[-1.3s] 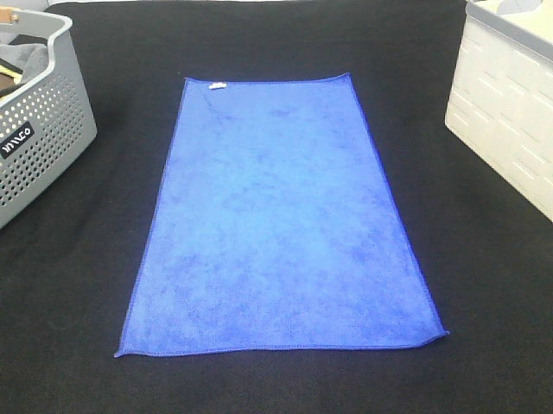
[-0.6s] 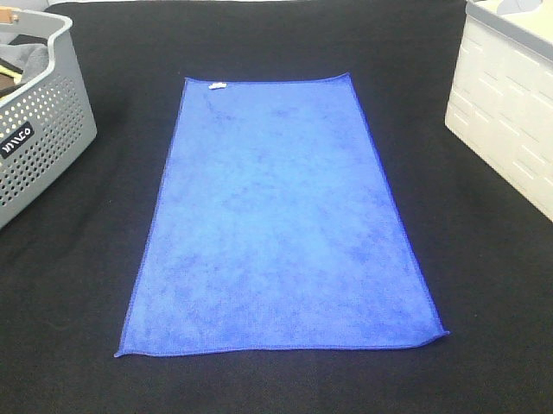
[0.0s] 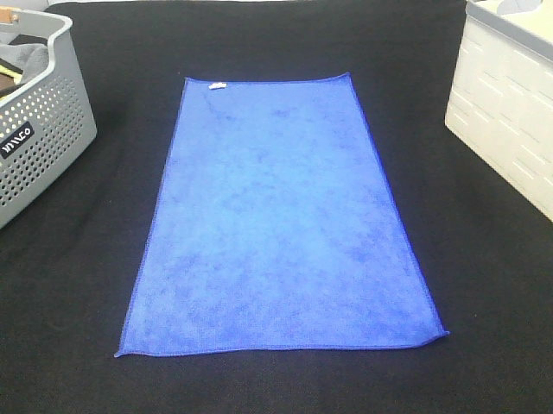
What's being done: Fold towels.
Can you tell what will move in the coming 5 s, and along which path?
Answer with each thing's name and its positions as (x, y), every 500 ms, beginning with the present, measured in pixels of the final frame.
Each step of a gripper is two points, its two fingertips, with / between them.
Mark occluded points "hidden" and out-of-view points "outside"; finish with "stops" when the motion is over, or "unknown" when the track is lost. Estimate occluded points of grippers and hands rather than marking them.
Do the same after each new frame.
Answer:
left gripper: outside outside outside outside outside outside outside (50, 267)/(7, 289) (70, 273)/(27, 294) (109, 284)/(64, 305) (142, 293)/(97, 314)
right gripper: outside outside outside outside outside outside outside (481, 247)/(546, 261) (461, 253)/(523, 269) (422, 265)/(480, 283) (389, 276)/(442, 295)

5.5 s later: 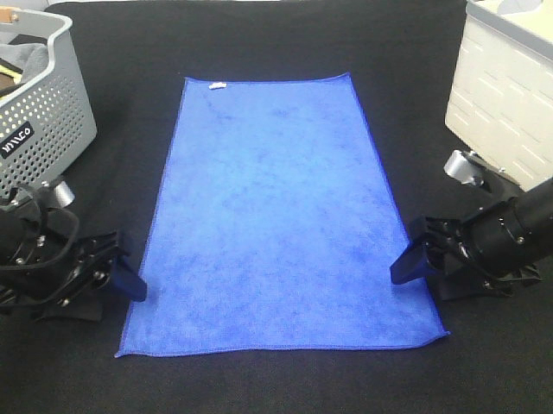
blue towel: (276, 229) (277, 229) (276, 232) (275, 236) (267, 277) (269, 254) (274, 206) (273, 177) (268, 162) (266, 158) (265, 167)
left gripper: (144, 293)/(100, 314) (159, 300)/(142, 309) (155, 313)/(148, 319) (143, 329)/(136, 336) (97, 385)/(92, 394) (109, 320)/(104, 329) (142, 210)/(137, 218) (163, 138)/(158, 145) (176, 91)/(170, 97) (180, 89)/(173, 94) (198, 88)/(158, 103)
right gripper: (392, 276)/(441, 293) (393, 286)/(410, 296) (401, 292)/(408, 299) (414, 295)/(420, 302) (432, 369)/(438, 380) (427, 301)/(433, 311) (414, 178)/(420, 186) (398, 120)/(404, 126) (381, 104)/(386, 109) (369, 108)/(375, 112) (357, 112)/(388, 121)

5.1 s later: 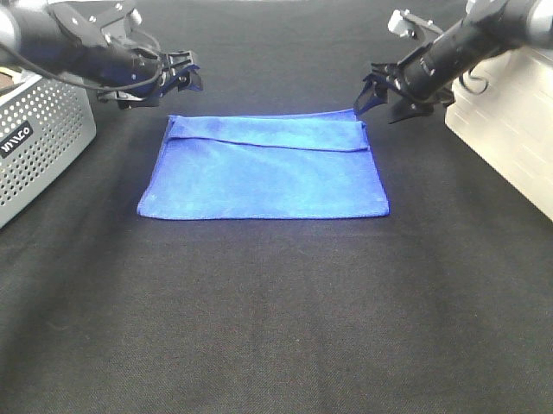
blue towel: (265, 168) (265, 168) (265, 168) (265, 168) (265, 168) (267, 174) (266, 190) (259, 229) (260, 229) (258, 211) (256, 198)
left gripper: (200, 88)/(156, 104) (211, 124)/(166, 139) (194, 149)/(147, 166) (185, 166)/(136, 184) (188, 185)/(137, 203) (179, 203)/(153, 211) (162, 231)/(154, 232) (131, 273)/(124, 275) (137, 259)/(129, 261) (151, 217)/(144, 219) (170, 184)/(145, 186)
right gripper: (355, 113)/(390, 122) (359, 130)/(393, 144) (371, 160)/(407, 173) (371, 171)/(408, 184) (365, 184)/(401, 198) (365, 195)/(384, 201) (371, 217)/(378, 217) (390, 258)/(397, 257) (393, 254)/(401, 254) (379, 218)/(386, 217) (363, 190)/(383, 194)

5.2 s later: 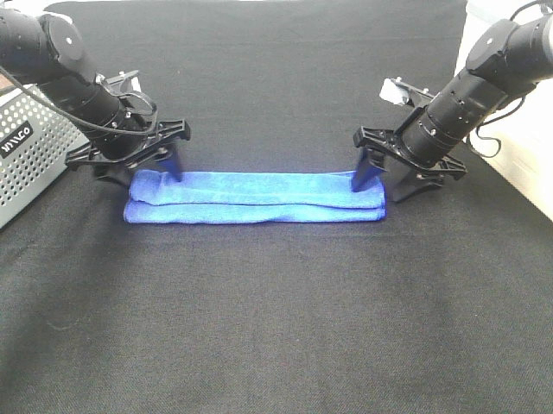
blue towel: (256, 198) (256, 198) (256, 198) (253, 198) (243, 198) (218, 191) (253, 192) (262, 195) stops
left gripper: (181, 179)/(131, 185) (175, 182)/(122, 191) (177, 188)/(122, 199) (173, 191)/(134, 199) (153, 186)/(144, 186) (143, 145)/(135, 145) (240, 140)/(227, 142) (318, 119)/(280, 137) (292, 82)/(246, 102) (236, 76)/(191, 93) (205, 81)/(159, 95)
right gripper: (354, 190)/(395, 201) (351, 196)/(397, 209) (350, 198)/(398, 212) (351, 197)/(399, 211) (352, 193)/(401, 207) (357, 177)/(408, 191) (360, 169)/(411, 184) (362, 168)/(415, 182) (327, 149)/(376, 174) (259, 147)/(296, 186) (249, 156)/(283, 193)

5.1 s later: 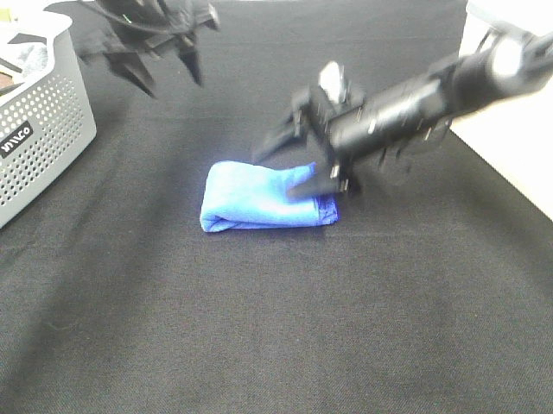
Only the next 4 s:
right gripper: (254, 160)/(288, 194) (300, 118)/(347, 145) (439, 64)/(511, 65) outside outside outside outside outside outside

